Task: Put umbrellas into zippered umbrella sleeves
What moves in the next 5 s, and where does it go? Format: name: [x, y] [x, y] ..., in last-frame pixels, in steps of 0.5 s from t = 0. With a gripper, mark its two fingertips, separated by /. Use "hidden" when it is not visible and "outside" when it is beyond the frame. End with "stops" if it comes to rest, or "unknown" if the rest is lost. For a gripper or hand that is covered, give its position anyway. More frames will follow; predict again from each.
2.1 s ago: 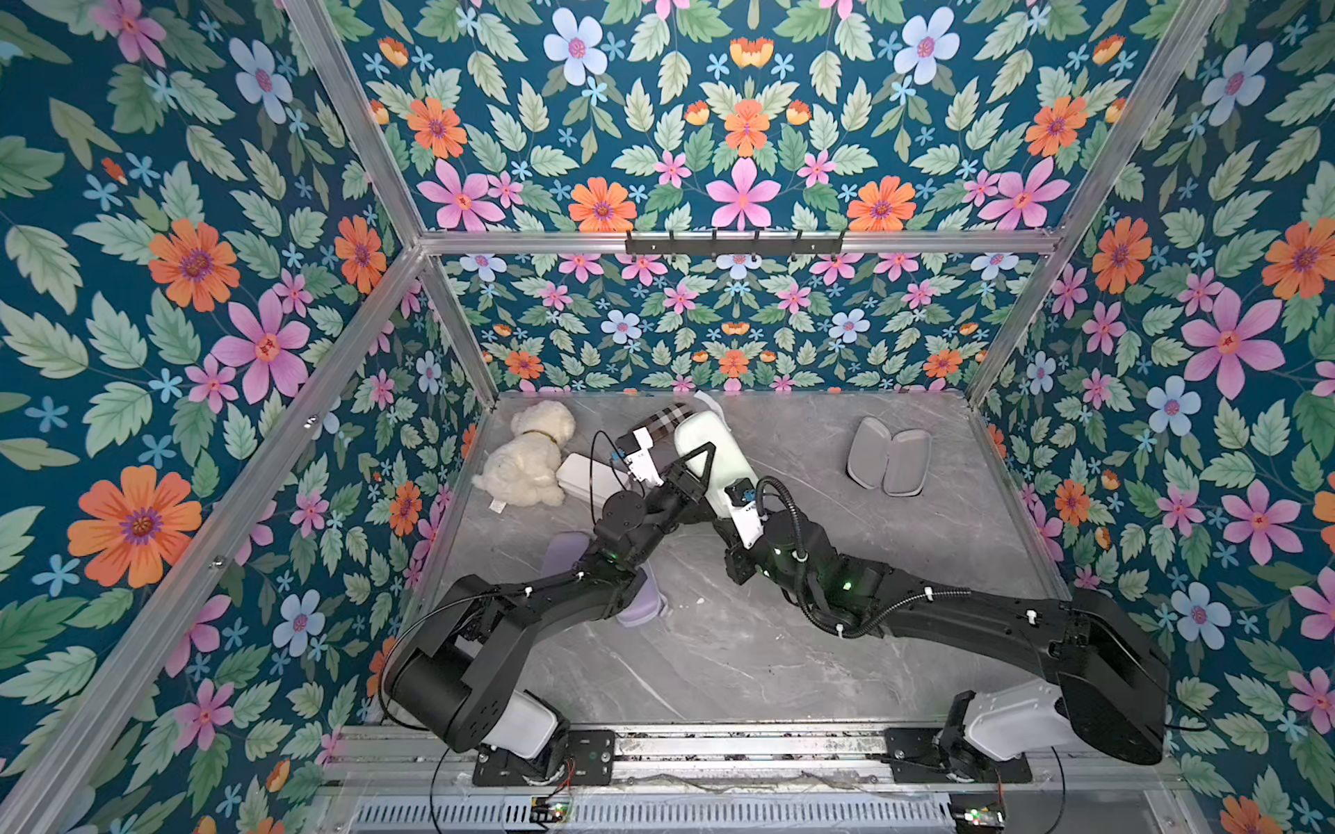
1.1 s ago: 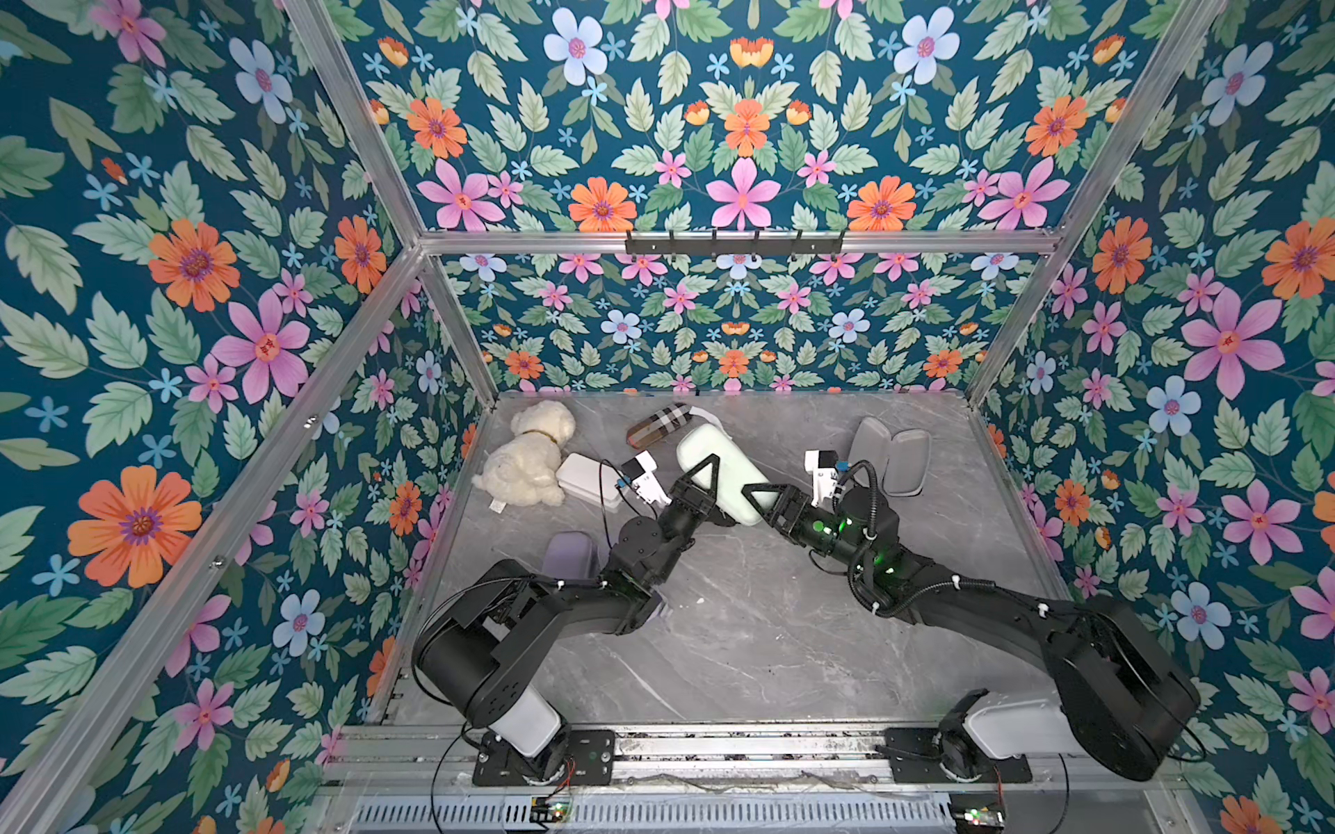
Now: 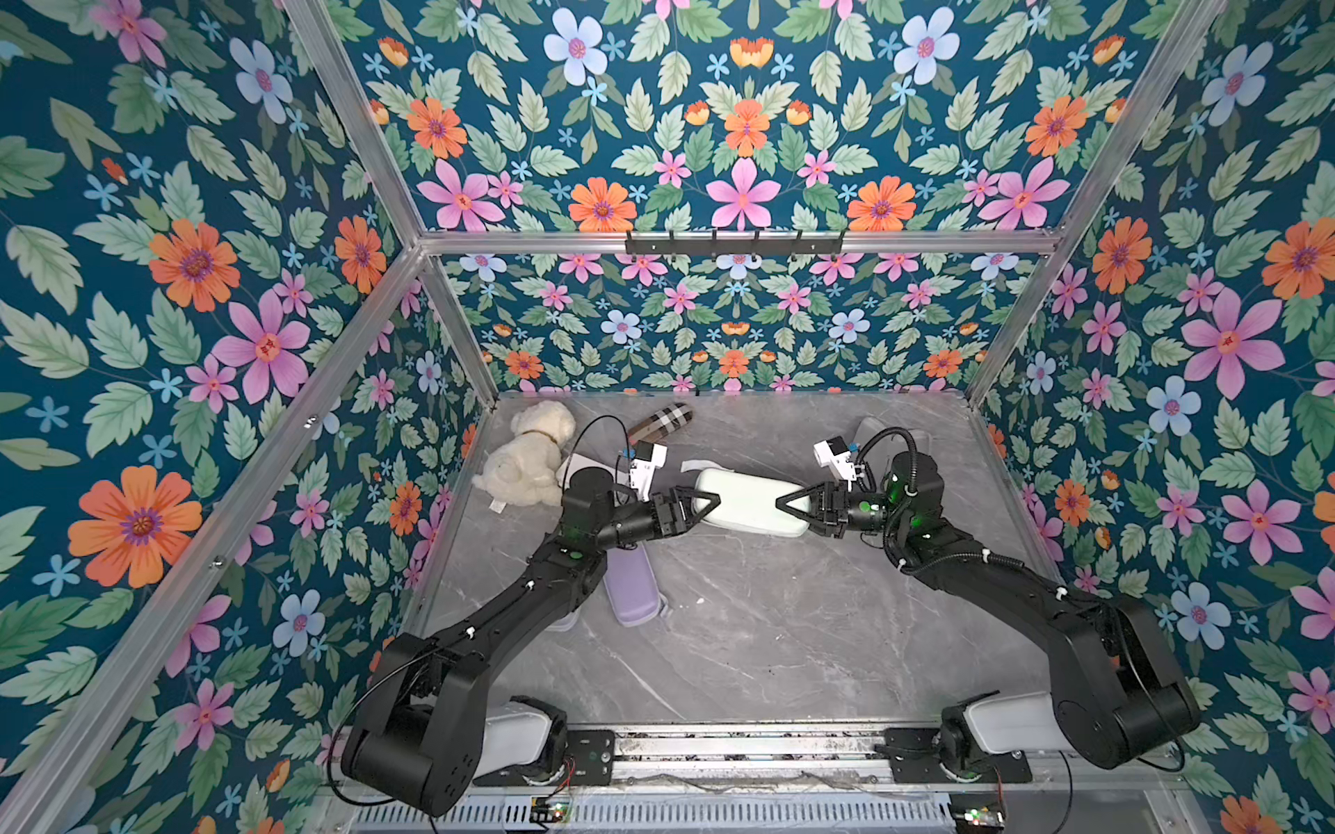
mint green zippered sleeve: [751, 502] [743, 505] [711, 490] [717, 480] [722, 477] [722, 477] [734, 473] [713, 469] [726, 468] [738, 467] [733, 497]
robot's left gripper: [703, 504]/[719, 499] [720, 505]/[723, 503] [691, 499]/[696, 493] [698, 491]/[704, 485] [703, 489]/[709, 483] [703, 489]/[709, 483] [713, 487]/[718, 481] [694, 482]/[699, 476] [704, 482]/[708, 475] [711, 487]/[717, 478] [686, 477]/[710, 476]
robot's right gripper: [777, 502]/[777, 506] [767, 504]/[768, 508] [795, 534]/[803, 538] [759, 520]/[774, 515] [748, 498]/[761, 493] [748, 498]/[749, 498] [702, 526]/[703, 525] [738, 519]/[759, 518] [732, 480]/[742, 491] [738, 463]/[740, 468] [746, 499]/[749, 501]

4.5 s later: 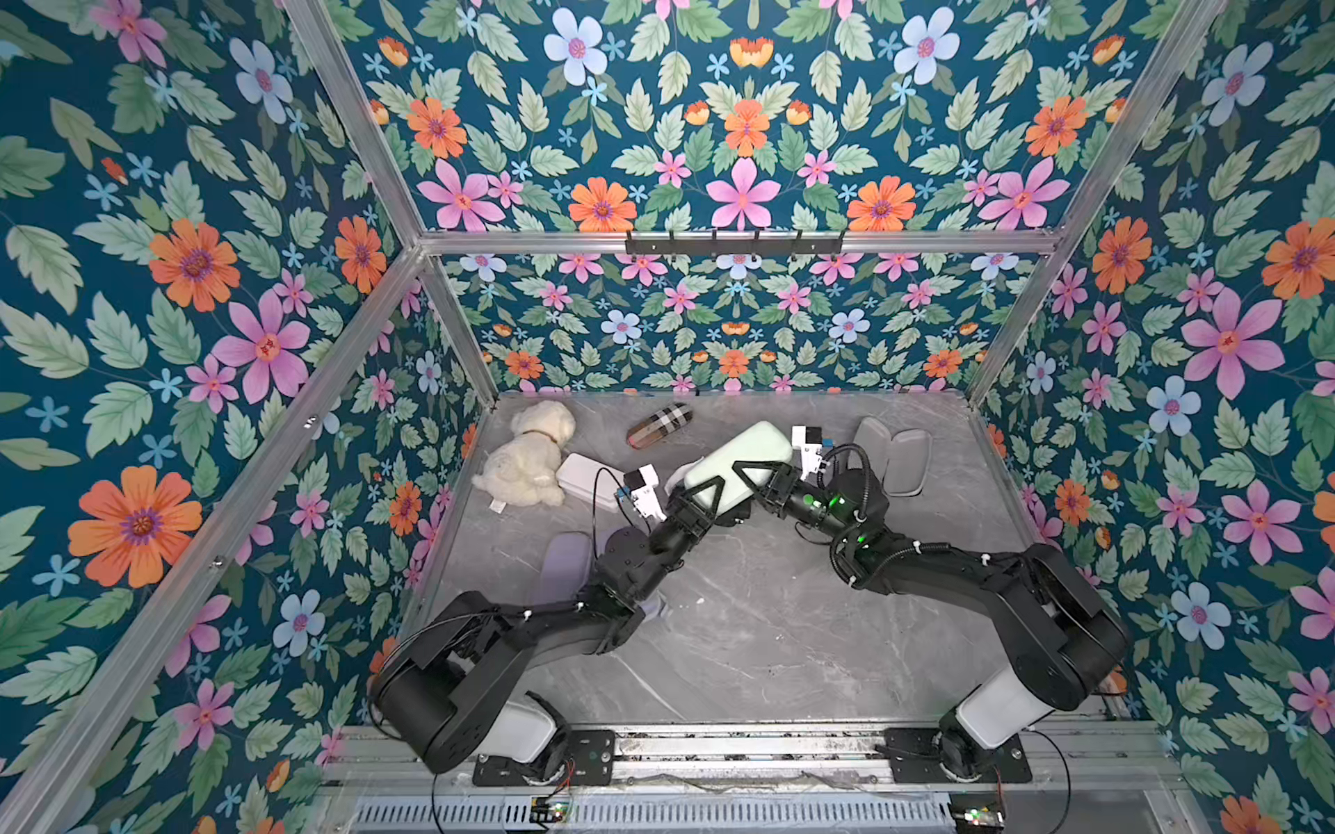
mint green zippered sleeve: [738, 467] [733, 497] [728, 526] [718, 525] [705, 503] [699, 490] [699, 490] [699, 490] [703, 496] stops
robot's left gripper: [711, 487]/[717, 478] [686, 477]/[710, 476] [718, 493]/[732, 494] [734, 488]/[737, 488] [693, 452]/[698, 452] [694, 445]/[698, 445] [696, 445]/[701, 445] [697, 445]/[702, 445] [699, 450]/[703, 449] [695, 456]/[700, 454] [691, 461]/[695, 458]
robot's right gripper: [738, 463]/[740, 468] [746, 499]/[749, 501] [727, 537]/[729, 537] [724, 535]/[727, 534] [750, 544]/[759, 539] [725, 545]/[738, 529] [725, 538]/[733, 527] [725, 537]/[730, 530] [731, 545]/[731, 544] [713, 568]/[713, 567] [686, 564]/[686, 563]

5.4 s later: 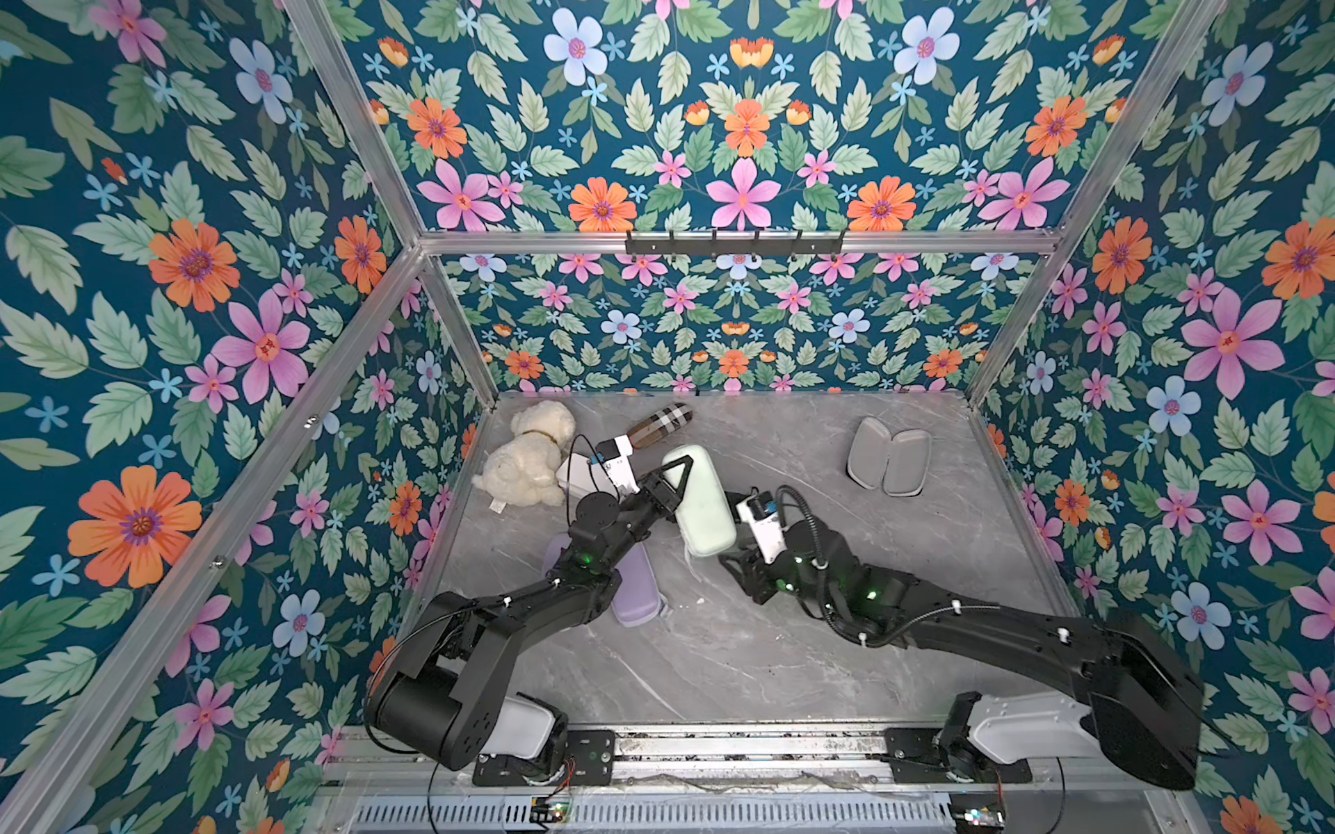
mint green zippered sleeve: [701, 500] [738, 571] [714, 583] [663, 586] stops
black zippered sleeve with grey lining: [889, 457] [889, 457] [889, 457] [889, 457] [888, 457] [886, 457] [867, 490] [830, 561] stops
black folded umbrella: [709, 502] [709, 502] [709, 502] [709, 502] [709, 502] [709, 502] [709, 502] [709, 502] [709, 502] [707, 505] [751, 515]
robot's left gripper: [684, 462]/[689, 459] [734, 533]/[741, 530] [668, 531]/[693, 524] [638, 501]/[670, 497] [621, 491]/[658, 486] [635, 498]/[666, 494] [639, 502]/[667, 496] [641, 504]/[669, 498] [630, 508]/[659, 502] [616, 522]/[646, 514] [618, 526]/[648, 518]
robot's right gripper: [720, 557]/[737, 546] [771, 538]/[784, 541] [723, 576]/[747, 583] [663, 583]/[681, 590] [820, 479]/[850, 489] [845, 461]/[870, 465] [836, 492]/[837, 492] [784, 569]/[800, 568] [722, 529]/[754, 502] [695, 519]/[714, 486] [706, 522]/[713, 511]

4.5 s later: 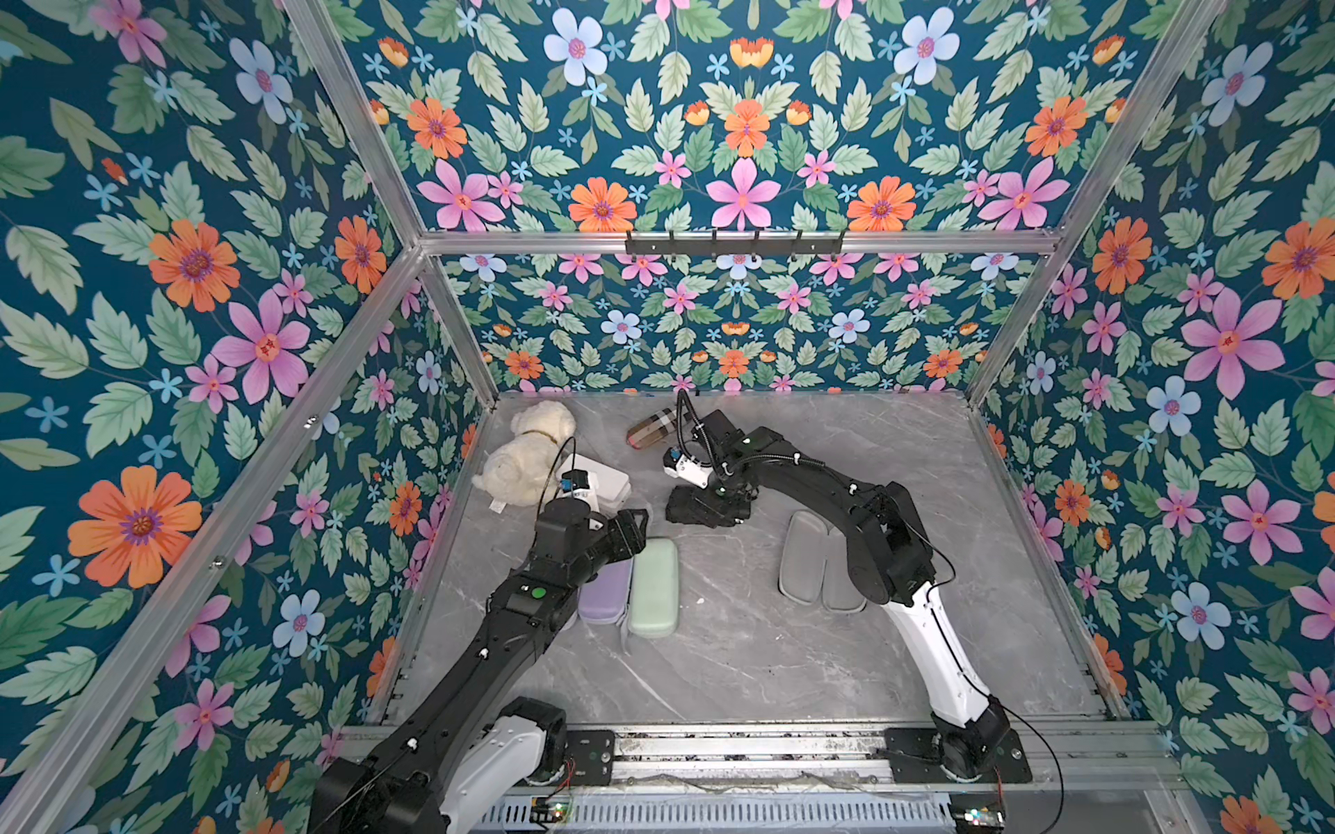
black folded umbrella: [707, 505] [751, 515] [795, 525] [829, 535] [822, 544] [816, 552] [807, 568] [797, 571] stops
robot's left gripper: [616, 522]/[646, 514] [618, 526]/[648, 518] [630, 514]/[659, 507] [736, 527]/[761, 529] [769, 546]/[787, 546] [769, 573]/[773, 572] [778, 576]/[778, 576] [773, 572]/[774, 572] [773, 573]/[776, 572] [760, 559]/[776, 555] [760, 557]/[784, 555]
robot's right gripper: [695, 519]/[714, 486] [706, 522]/[713, 511] [725, 484]/[739, 478] [830, 534]/[845, 541] [823, 498]/[834, 507] [815, 541]/[826, 551] [805, 556]/[818, 566] [792, 551]/[825, 572] [795, 549]/[820, 564] [791, 536]/[820, 553] [827, 569]/[869, 593]

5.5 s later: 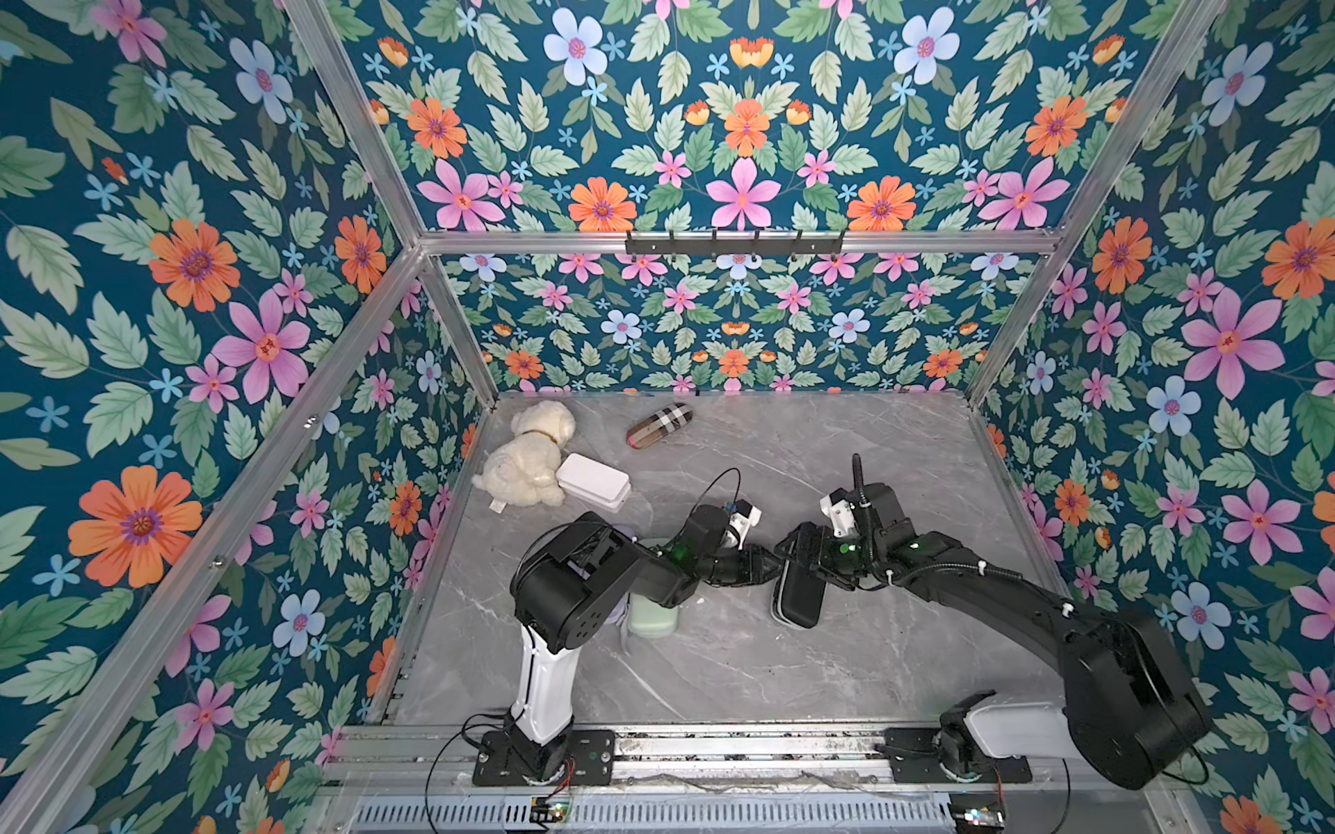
black zippered sleeve with grey lining: [803, 575] [799, 572] [797, 571] [799, 571] [797, 567] [784, 559] [768, 536] [759, 522] [747, 511] stops
robot's left gripper: [778, 569]/[786, 567] [758, 570]/[778, 567] [770, 583]/[783, 582] [775, 587]/[780, 586] [781, 586]/[785, 585] [760, 575]/[771, 569] [748, 535]/[762, 531] [752, 506]/[755, 504] [729, 477]/[732, 477] [733, 485]/[736, 486] [739, 491]/[743, 491]
robot's right gripper: [776, 551]/[808, 569] [771, 548]/[801, 567] [798, 545]/[823, 564] [791, 577]/[813, 591] [786, 577]/[803, 588] [782, 571]/[788, 576] [767, 549]/[771, 553] [758, 536]/[764, 540] [796, 517]/[811, 516] [780, 527]/[794, 515] [767, 513]/[778, 503]

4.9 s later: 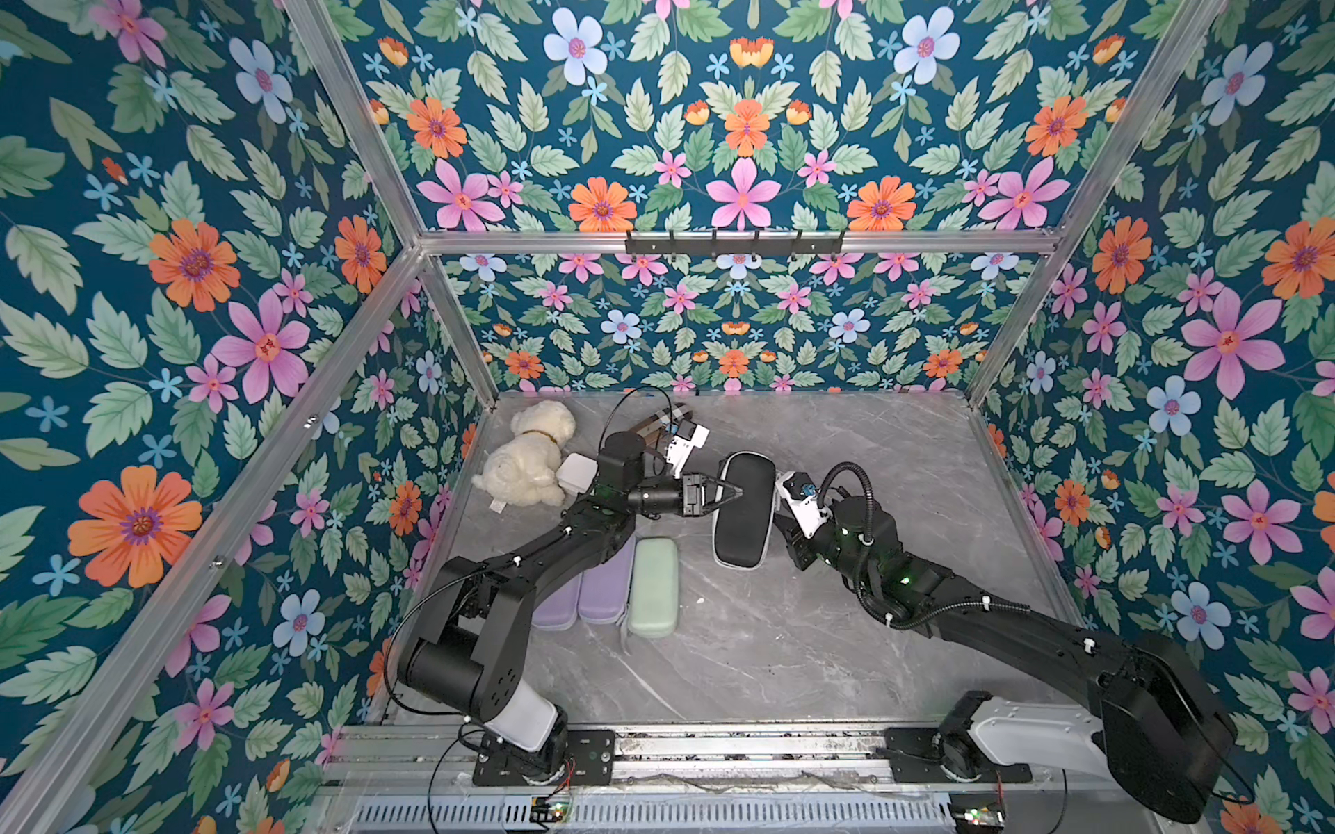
robot's right gripper: [769, 515]/[780, 505] [768, 506]/[773, 502] [777, 521]/[777, 520] [773, 542]/[779, 535] [781, 519]/[793, 511] [784, 494]/[795, 489] [793, 550]/[799, 546] [765, 528]/[774, 521] [762, 515]/[770, 508] [761, 522]/[761, 521] [745, 567]/[745, 566]

